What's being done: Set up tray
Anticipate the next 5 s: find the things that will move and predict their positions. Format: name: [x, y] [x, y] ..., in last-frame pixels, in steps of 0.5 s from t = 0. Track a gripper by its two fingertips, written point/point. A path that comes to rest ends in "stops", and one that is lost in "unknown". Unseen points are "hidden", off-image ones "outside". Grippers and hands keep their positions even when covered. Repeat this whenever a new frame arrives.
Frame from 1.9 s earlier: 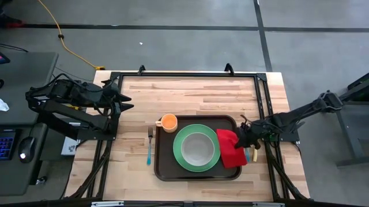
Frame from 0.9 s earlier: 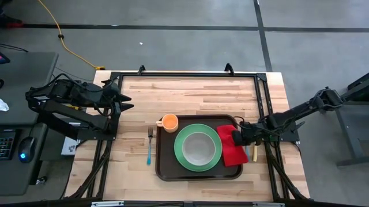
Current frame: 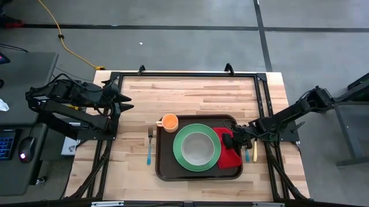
red cloth napkin: [227, 148] [223, 145] [220, 143] [218, 140] [218, 142] [219, 144] [221, 146] stops
green plate: [197, 148] [194, 147] [191, 147] stops
gray bowl: [198, 149] [194, 148] [192, 148] stops
robot's right gripper: [226, 149]/[226, 149] [221, 145]/[221, 145] [216, 142]/[216, 142] [213, 138]/[213, 138] [215, 140]/[215, 140] [220, 144]/[221, 144] [221, 147]/[221, 147] [221, 146]/[225, 147] [224, 152]/[230, 154] [226, 157]/[232, 159] [228, 160]/[234, 162]

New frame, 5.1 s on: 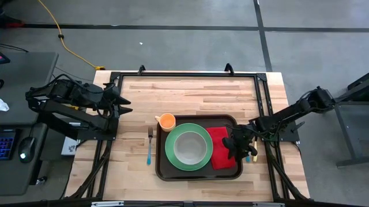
red cloth napkin: [221, 148] [221, 148] [220, 147] [219, 145] [218, 143] [220, 139] [219, 137] [222, 139] [223, 141] stops
robot's right gripper: [228, 160]/[234, 161] [227, 161]/[232, 162] [225, 160]/[225, 160] [219, 155]/[219, 155] [223, 151]/[223, 151] [228, 146]/[228, 146] [223, 139]/[223, 139] [233, 149]/[233, 149] [233, 152]/[233, 152] [231, 160]/[231, 160] [229, 158]/[229, 158]

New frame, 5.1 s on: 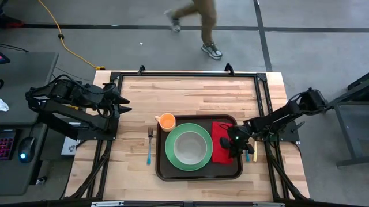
robot's right gripper: [229, 158]/[229, 158] [230, 156]/[230, 156] [231, 155]/[231, 155] [232, 155]/[232, 155] [230, 155]/[235, 155] [233, 158]/[238, 158] [233, 158]/[239, 159] [225, 149]/[228, 149] [226, 151]/[229, 151] [224, 150]/[226, 149] [231, 158]/[233, 155]

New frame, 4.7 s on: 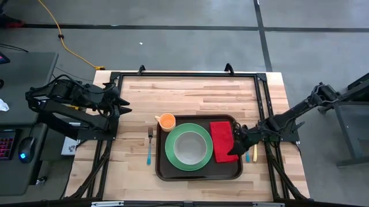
robot's right gripper: [227, 155]/[229, 154] [230, 161]/[232, 156] [227, 165]/[228, 159] [227, 166]/[227, 159] [226, 166]/[226, 160] [225, 165]/[226, 158] [225, 165]/[226, 159] [226, 161]/[226, 160] stops

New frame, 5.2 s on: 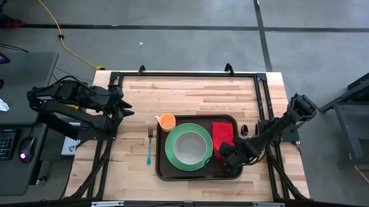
robot's left gripper: [132, 106]/[134, 113] [132, 107]/[134, 113] [131, 107]/[134, 113] [131, 107]/[134, 113] [131, 106]/[134, 112] [131, 106]/[134, 112] [131, 106]/[134, 112] [132, 105]/[135, 112] [133, 106]/[136, 112] [133, 108]/[137, 113] [133, 115]/[140, 118]
robot's right gripper: [226, 158]/[226, 158] [227, 158]/[227, 157] [228, 158]/[230, 154] [231, 161]/[233, 154] [224, 160]/[227, 153] [224, 162]/[227, 154] [222, 160]/[225, 153] [228, 157]/[230, 150] [232, 142]/[236, 136] [232, 130]/[237, 125] [232, 128]/[237, 123]

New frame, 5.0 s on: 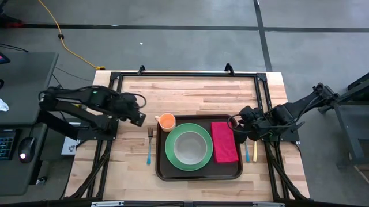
robot's left gripper: [133, 115]/[140, 118] [137, 121]/[144, 124] [136, 125]/[143, 128] [138, 130]/[145, 133] [140, 138]/[147, 140] [143, 144]/[150, 145] [146, 144]/[153, 144] [147, 143]/[154, 144] [146, 146]/[153, 146] [147, 147]/[149, 147] [145, 148]/[146, 148]
robot's right gripper: [232, 128]/[237, 123] [238, 123]/[243, 117] [247, 117]/[250, 110] [243, 125]/[244, 119] [241, 128]/[242, 123] [241, 127]/[242, 121] [241, 126]/[242, 121] [241, 126]/[242, 121] [241, 129]/[241, 124] [242, 132]/[242, 127] [242, 133]/[242, 128]

